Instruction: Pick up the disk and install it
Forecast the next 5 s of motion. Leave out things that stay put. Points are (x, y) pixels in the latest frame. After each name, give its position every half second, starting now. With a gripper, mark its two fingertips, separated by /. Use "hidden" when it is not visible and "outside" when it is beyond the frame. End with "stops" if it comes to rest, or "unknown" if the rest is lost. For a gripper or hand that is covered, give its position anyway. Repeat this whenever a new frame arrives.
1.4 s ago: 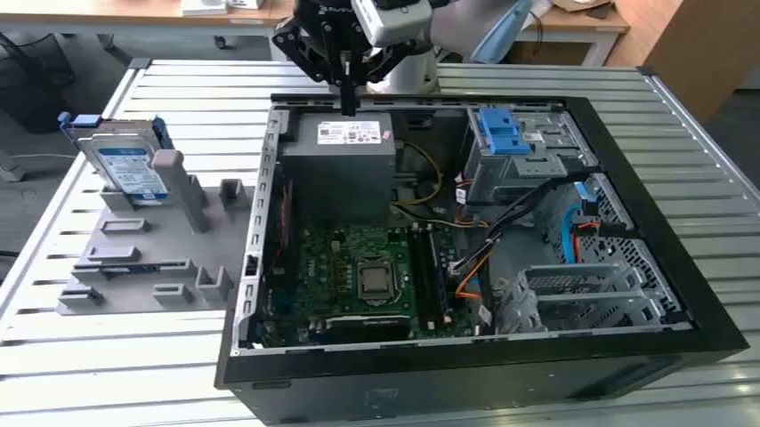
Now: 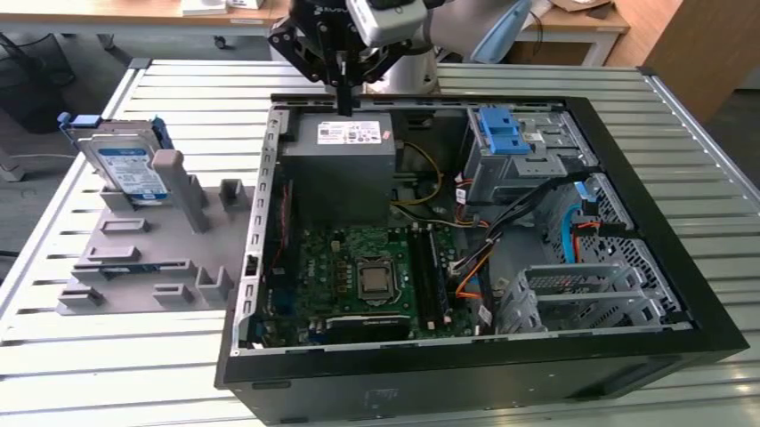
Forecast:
gripper: (346, 112)/(346, 112) (344, 112)/(343, 112) (342, 112)/(342, 112) (341, 112)/(340, 112) (339, 112)/(339, 112) (338, 112)/(337, 112) (336, 113)/(336, 113) stops

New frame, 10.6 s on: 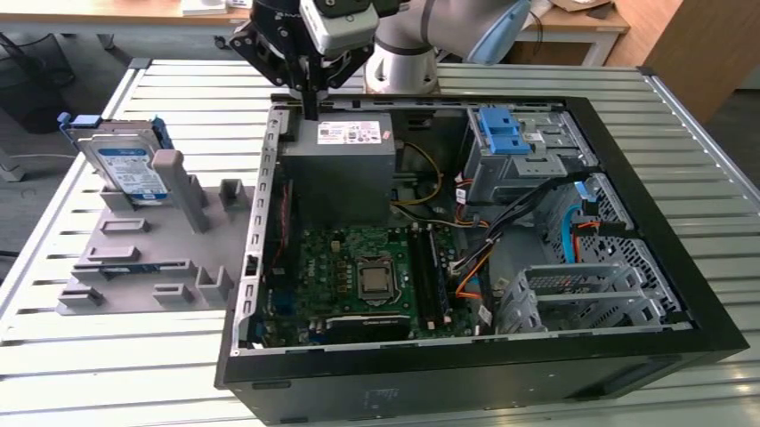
gripper: (313, 116)/(313, 116) (310, 116)/(310, 116) (306, 117)/(305, 117) (300, 117)/(300, 117) (296, 117)/(295, 117) (290, 117)/(289, 117) (284, 117)/(284, 117) (278, 114)/(278, 114) (270, 111)/(270, 111) (262, 109)/(262, 109) (256, 108)/(255, 108)

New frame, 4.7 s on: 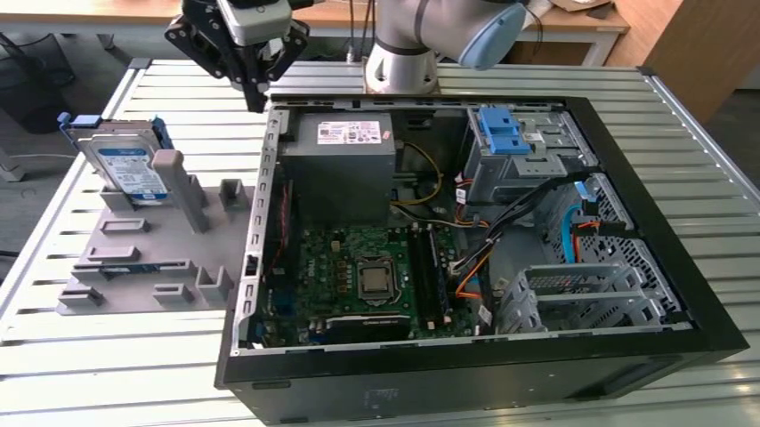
gripper: (260, 109)/(259, 109) (254, 108)/(253, 108) (249, 107)/(248, 107) (243, 107)/(243, 107) (238, 106)/(237, 106) (233, 106)/(232, 106) (228, 106)/(228, 106) (224, 105)/(223, 105) (219, 105)/(218, 105) (214, 105)/(214, 105) (210, 104)/(209, 104)

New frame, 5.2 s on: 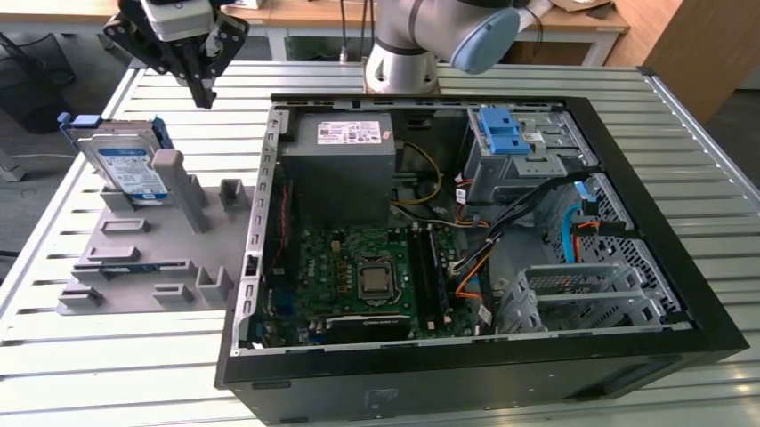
gripper: (208, 104)/(207, 104) (203, 104)/(202, 104) (198, 104)/(198, 104) (194, 104)/(193, 103) (189, 103)/(188, 103) (185, 103)/(184, 103) (184, 103)/(184, 103) (184, 103)/(184, 103) (182, 103)/(182, 103) (178, 103)/(178, 103) (173, 102)/(172, 102)

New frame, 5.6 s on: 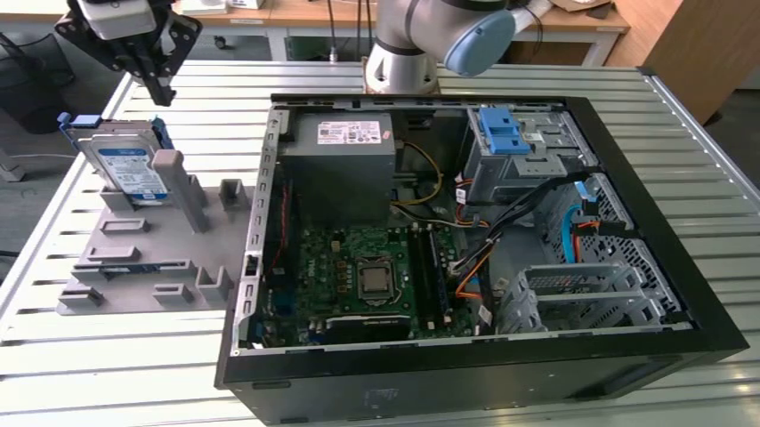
gripper: (167, 102)/(166, 102) (162, 102)/(162, 102) (157, 102)/(157, 102) (152, 102)/(152, 102) (145, 101)/(144, 101) (139, 102)/(139, 102) (132, 102)/(131, 102) (125, 102)/(124, 102) (118, 103)/(117, 103) (112, 103)/(112, 103) (107, 103)/(107, 103)

